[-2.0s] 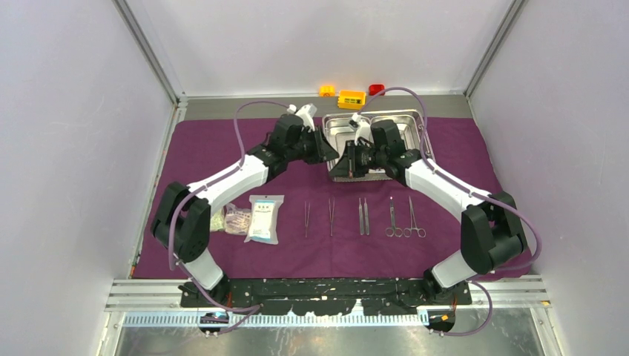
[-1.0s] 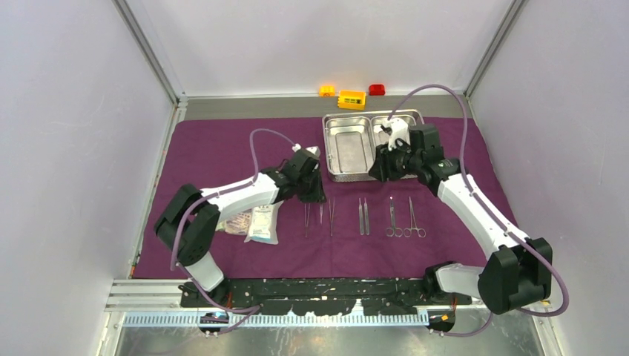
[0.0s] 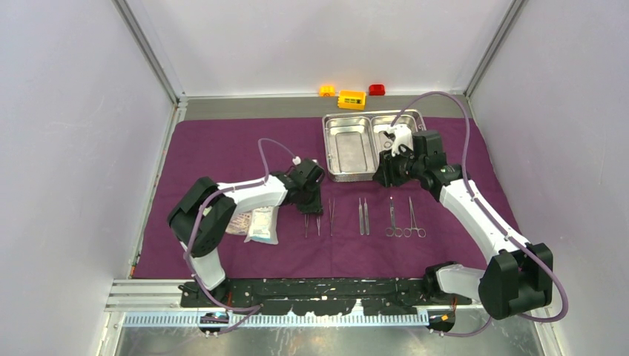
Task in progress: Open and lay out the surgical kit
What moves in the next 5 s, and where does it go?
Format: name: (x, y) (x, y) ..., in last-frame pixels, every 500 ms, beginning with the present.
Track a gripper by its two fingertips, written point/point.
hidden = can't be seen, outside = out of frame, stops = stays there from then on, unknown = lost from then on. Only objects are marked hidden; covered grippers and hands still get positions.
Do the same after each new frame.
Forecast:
steel tweezers: (318, 221) (319, 221) (320, 222) (320, 222) (323, 212) (335, 194) (341, 194) (346, 195) (337, 201) (328, 208) (320, 214)
robot's left gripper: (318, 212)/(322, 212) (318, 213)/(322, 212) (318, 213)/(323, 212) (318, 211)/(321, 210) (324, 202)/(325, 202) (346, 178)/(346, 178) (351, 179)/(351, 179) (350, 181)/(350, 181) (347, 179)/(349, 181) (319, 170)/(324, 174) (289, 152)/(296, 154)
robot's right gripper: (375, 177)/(382, 174) (375, 178)/(383, 174) (375, 178)/(383, 175) (376, 178)/(383, 175) (372, 179)/(379, 175) (352, 167)/(357, 163) (350, 173)/(353, 170) (351, 177)/(351, 176) (352, 175)/(352, 175) (339, 189)/(339, 189) (318, 198)/(318, 198)

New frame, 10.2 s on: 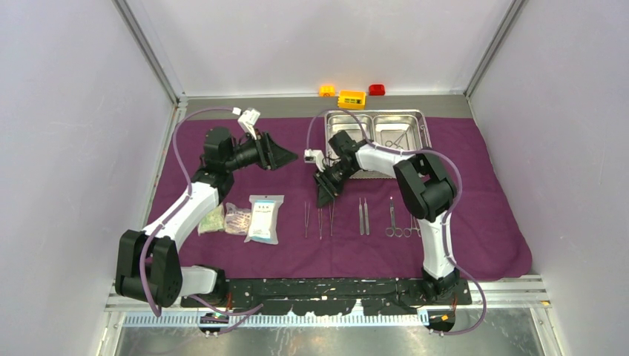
robot's left gripper: (289, 152)/(296, 154) (281, 141)/(292, 144) (277, 126)/(294, 131) (284, 130)/(299, 134) (289, 126)/(303, 130) (292, 124)/(305, 127) (293, 126)/(306, 129) (293, 129)/(306, 132) (310, 126)/(323, 133) (355, 129)/(369, 137) (383, 144)/(397, 160)
robot's right gripper: (318, 205)/(320, 202) (335, 165)/(340, 161) (385, 132)/(395, 130) (394, 138)/(406, 135) (396, 134)/(407, 134) (397, 132)/(407, 132) (399, 128)/(407, 130) (401, 127)/(403, 128) stops

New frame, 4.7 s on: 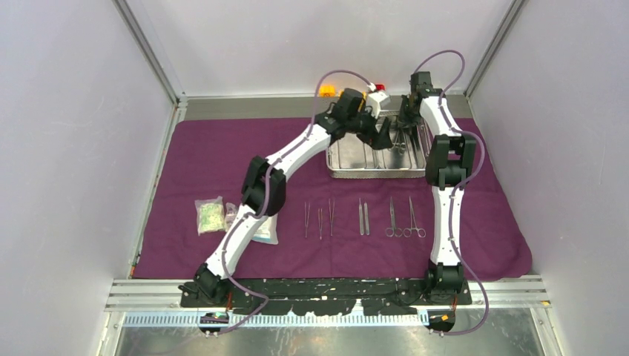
robot's left gripper: (377, 134)/(391, 145) (385, 143)/(397, 160) (389, 142)/(398, 158) (395, 140)/(404, 154) (397, 139)/(405, 151) (401, 138)/(407, 149) (406, 134)/(406, 135) (405, 137)/(405, 138) (402, 141)/(402, 142) (393, 140)/(394, 141) (375, 101)/(375, 102)
robot's right gripper: (400, 127)/(400, 127) (401, 127)/(401, 127) (401, 127)/(401, 127) (401, 128)/(401, 128) (401, 128)/(401, 128) (402, 129)/(402, 129) (405, 127)/(405, 127) (405, 129)/(405, 129) (402, 124)/(408, 126) (407, 109)/(412, 112) (405, 95)/(409, 98)

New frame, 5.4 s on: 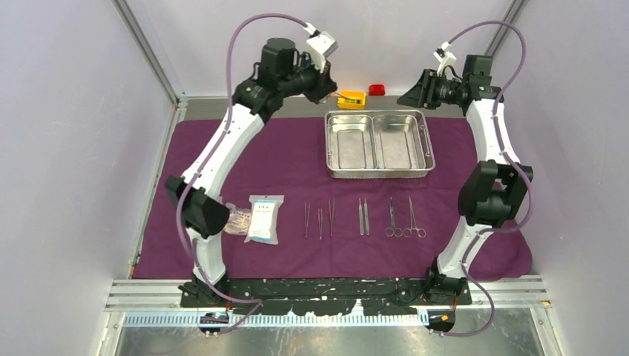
ring-handled steel forceps: (337, 96) (334, 140) (336, 148) (335, 152) (333, 156) (331, 158) (328, 152) (320, 125) (331, 126) (337, 125) (337, 124)
robot's left gripper: (338, 87)/(338, 88) (336, 131)/(337, 131) (340, 139)/(340, 139) (338, 140)/(339, 140) (337, 145)/(337, 145) (334, 147)/(334, 148) (330, 148)/(330, 149) (316, 116)/(317, 116) (325, 117)/(326, 118) (332, 122)/(333, 122) (334, 120)/(334, 120)
robot's right gripper: (397, 102)/(403, 102) (366, 143)/(369, 136) (357, 168)/(358, 160) (356, 174)/(355, 170) (354, 168)/(354, 168) (354, 168)/(354, 168) (356, 164)/(357, 162) (362, 117)/(369, 122) (345, 112)/(350, 123) (344, 115)/(346, 125) (342, 116)/(342, 124)

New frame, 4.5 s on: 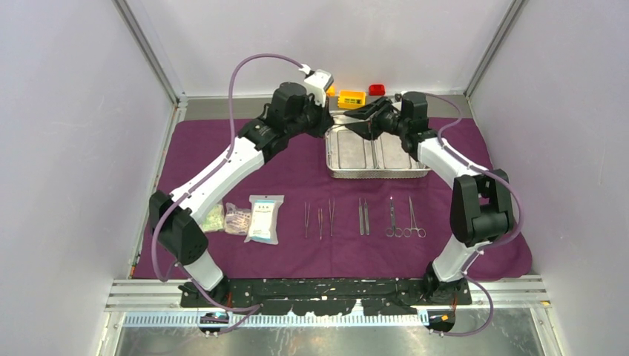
ring-handled steel forceps: (337, 125) (337, 124) (335, 124) (336, 125) (347, 131) (363, 138) (413, 180) (441, 213) (440, 218) stops
robot's left gripper: (333, 122)/(333, 122) (334, 119)/(335, 119) (331, 118)/(332, 118) (332, 125)/(333, 125) (336, 131)/(343, 134) (333, 131)/(345, 140) (314, 134)/(331, 148) (304, 140)/(325, 156) stops
robot's right gripper: (344, 115)/(345, 125) (340, 115)/(340, 123) (334, 117)/(334, 123) (337, 121)/(337, 121) (344, 123)/(344, 123) (373, 126)/(373, 126) (422, 166)/(422, 166) (439, 202)/(439, 202) (438, 207)/(438, 207) stops

